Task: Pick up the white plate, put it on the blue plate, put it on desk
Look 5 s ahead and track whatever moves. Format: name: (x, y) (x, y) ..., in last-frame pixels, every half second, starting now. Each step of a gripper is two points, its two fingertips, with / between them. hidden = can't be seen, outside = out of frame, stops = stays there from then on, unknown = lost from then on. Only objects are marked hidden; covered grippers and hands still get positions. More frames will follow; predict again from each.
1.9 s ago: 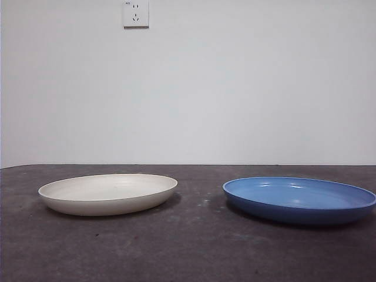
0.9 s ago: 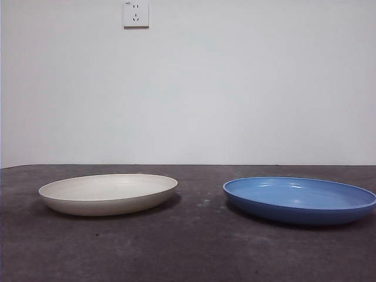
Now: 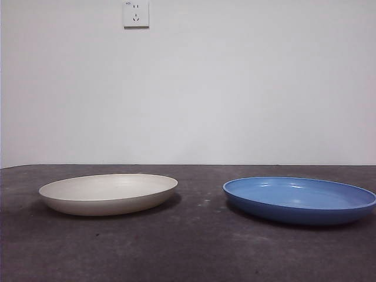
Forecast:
white plate: (108, 194) (108, 194) (108, 194) (108, 194) (108, 194) (108, 194) (108, 194) (108, 194) (108, 185) (129, 142) (191, 106)
left gripper: outside outside (0, 56)/(18, 38) (0, 107)/(41, 92) (17, 149)/(62, 136) (27, 176)/(72, 165) (33, 192)/(70, 184) (40, 199)/(63, 195) (49, 180)/(59, 182) (70, 132)/(79, 134) (128, 103)/(135, 105)

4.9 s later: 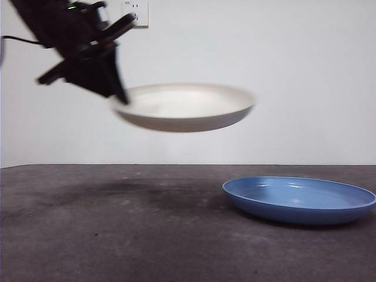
white plate: (183, 106) (252, 106) (290, 154) (298, 185) (298, 189) stops
left gripper: (120, 102)/(128, 104) (184, 108)/(191, 108) (218, 150)/(225, 150) (225, 177)/(232, 178) (225, 177)/(234, 176) (219, 165)/(254, 151) (193, 98)/(224, 83) (139, 21)/(169, 4) outside (33, 7)/(39, 5) (37, 6)/(43, 3)

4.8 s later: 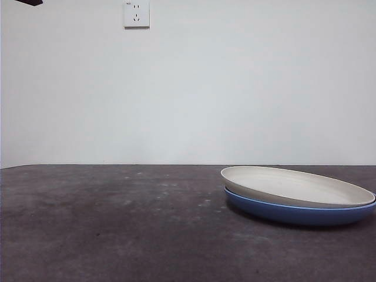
white plate: (297, 190) (297, 190) (297, 190) (297, 190) (297, 190) (298, 190) (297, 190) (283, 140) (242, 132) (199, 163) (196, 176)
blue plate: (300, 200) (300, 200) (300, 200) (300, 200) (300, 200) (300, 201) (300, 200) (285, 149) (246, 141) (203, 173) (200, 187)
right gripper: outside (359, 107)/(375, 118) (357, 147)/(375, 156) (351, 179)/(375, 185) (347, 191)/(372, 194) (352, 197)/(364, 197) (351, 195)/(362, 195) (337, 140)/(347, 140) (300, 131)/(309, 132) (260, 159)/(268, 160) (256, 173)/(263, 175)

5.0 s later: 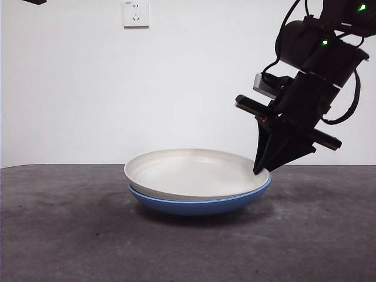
white plate: (196, 177) (195, 185) (196, 190) stops
blue plate: (200, 187) (197, 195) (198, 198) stops
right gripper: (256, 174)/(263, 176) (253, 183)/(262, 186) (250, 182)/(266, 188) (255, 141)/(275, 148) (277, 59)/(298, 71) (342, 21)/(363, 41) (348, 14)/(369, 35) (354, 23)/(363, 27) (345, 20)/(354, 24) stops

